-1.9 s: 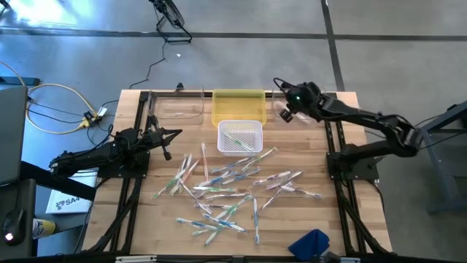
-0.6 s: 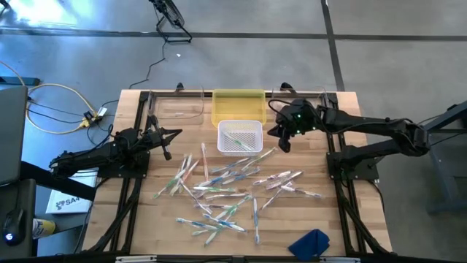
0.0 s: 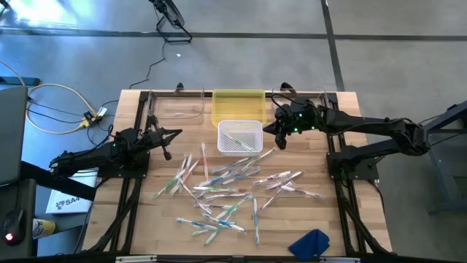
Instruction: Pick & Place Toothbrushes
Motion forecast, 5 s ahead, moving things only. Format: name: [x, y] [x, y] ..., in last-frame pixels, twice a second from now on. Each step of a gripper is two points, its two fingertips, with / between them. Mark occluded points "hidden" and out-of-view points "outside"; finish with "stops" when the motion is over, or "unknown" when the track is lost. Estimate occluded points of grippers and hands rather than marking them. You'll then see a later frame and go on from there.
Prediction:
robot's right gripper: [264, 130]/[264, 130] [259, 125]/[259, 125] [252, 129]/[252, 129] [251, 124]/[251, 124] [266, 138]/[266, 138] [291, 169]/[291, 169] [302, 188]/[302, 188] [309, 189]/[309, 189] [306, 195]/[309, 187] stops

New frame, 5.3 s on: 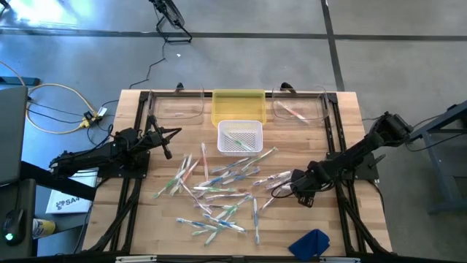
wrapped dark-handled toothbrush: [301, 191] [301, 188] [298, 185] [283, 169] [266, 148] [256, 134] [252, 131] stops
robot's left gripper: [182, 130]/[182, 130] [182, 130]/[182, 130] [182, 130]/[182, 130] [182, 130]/[182, 130] [182, 130]/[182, 130] [194, 124]/[194, 124] [212, 115]/[212, 115] [222, 113]/[222, 114] [236, 119]/[235, 128] [242, 118]/[241, 129] [244, 119]/[244, 129]
robot's right gripper: [304, 190]/[306, 186] [305, 189]/[305, 189] [302, 194]/[302, 194] [285, 173]/[285, 173] [264, 149]/[264, 149] [254, 133]/[254, 133] [247, 128]/[247, 128] stops

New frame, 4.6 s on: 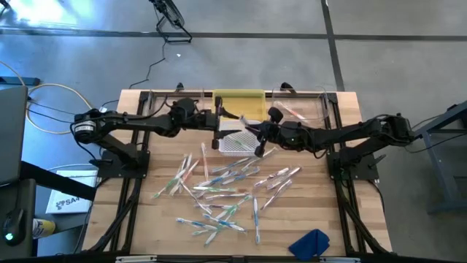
wrapped dark-handled toothbrush: [252, 130] [252, 130] [252, 130] [252, 130] [252, 130] [251, 131] [249, 130] [241, 120] [230, 104] [232, 102] [233, 100]
robot's left gripper: [242, 119]/[242, 129] [245, 118]/[245, 129] [247, 117]/[247, 128] [249, 118]/[248, 129] [249, 122]/[248, 125] [249, 123]/[249, 124] [249, 123]/[249, 124] [247, 119]/[247, 121] [234, 98]/[234, 99] [230, 92]/[230, 93] [234, 92]/[234, 93]
robot's right gripper: [247, 127]/[247, 126] [247, 127]/[247, 127] [247, 127]/[247, 127] [247, 127]/[247, 127] [247, 127]/[247, 127] [247, 127]/[247, 127] [246, 131]/[247, 128] [254, 142]/[258, 131] [264, 141]/[265, 136] [270, 140]/[270, 140] [270, 133]/[270, 132]

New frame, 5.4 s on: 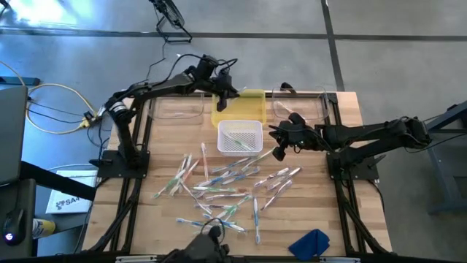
wrapped dark-handled toothbrush: [235, 98] [236, 99] [237, 102] [237, 105] [238, 113] stops
robot's left gripper: [240, 95]/[240, 96] [240, 96]/[240, 97] [241, 101]/[241, 101] [239, 102]/[240, 103] [241, 100]/[241, 105] [246, 103]/[246, 103] [235, 112]/[235, 112] [223, 133]/[223, 133] [232, 136]/[232, 136] [216, 136]/[216, 136] [195, 138]/[195, 138]

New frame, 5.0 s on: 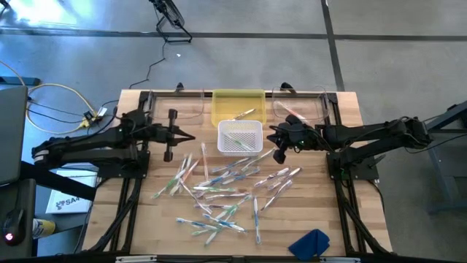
robot's left gripper: [195, 138]/[195, 138] [191, 139]/[191, 139] [191, 139]/[191, 139] [191, 139]/[191, 139] [191, 145]/[191, 145] [191, 146]/[191, 146] [190, 149]/[190, 149] [190, 148]/[190, 148] [194, 168]/[194, 168] [192, 184]/[192, 184] [191, 188]/[191, 188]

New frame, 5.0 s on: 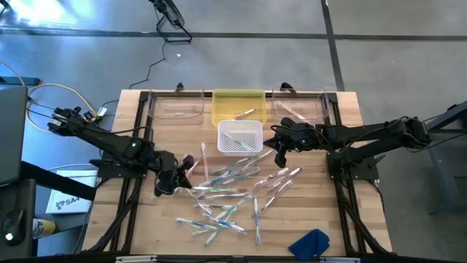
wrapped purple toothbrush: [195, 197] [195, 197] [195, 197] [195, 197] [195, 198] [194, 199] [194, 199] [198, 193] [209, 173] [224, 136] [237, 109]
robot's left gripper: [191, 188]/[191, 188] [192, 186]/[188, 188] [190, 187]/[184, 191] [191, 189]/[185, 193] [192, 191]/[187, 195] [190, 194]/[188, 194] [191, 192]/[190, 193] [196, 185]/[195, 185] [206, 162]/[205, 163] [220, 129]/[220, 130] [226, 101]/[226, 102]
robot's right gripper: [264, 143]/[264, 143] [264, 143]/[264, 143] [264, 143]/[264, 143] [265, 144]/[265, 144] [265, 144]/[265, 144] [265, 144]/[265, 144] [265, 144]/[265, 144] [266, 146]/[266, 145] [266, 148]/[266, 148] [269, 157]/[269, 157] [269, 157]/[269, 157]

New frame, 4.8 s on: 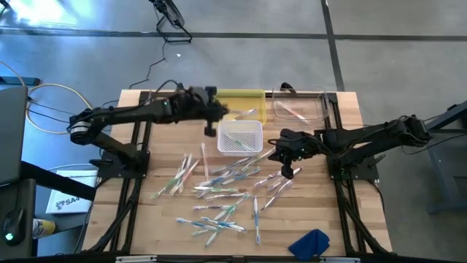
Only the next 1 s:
wrapped purple toothbrush: [235, 112] [241, 105] [247, 98]
robot's left gripper: [229, 109]/[229, 111] [231, 100]/[231, 101] [241, 95]/[242, 96]

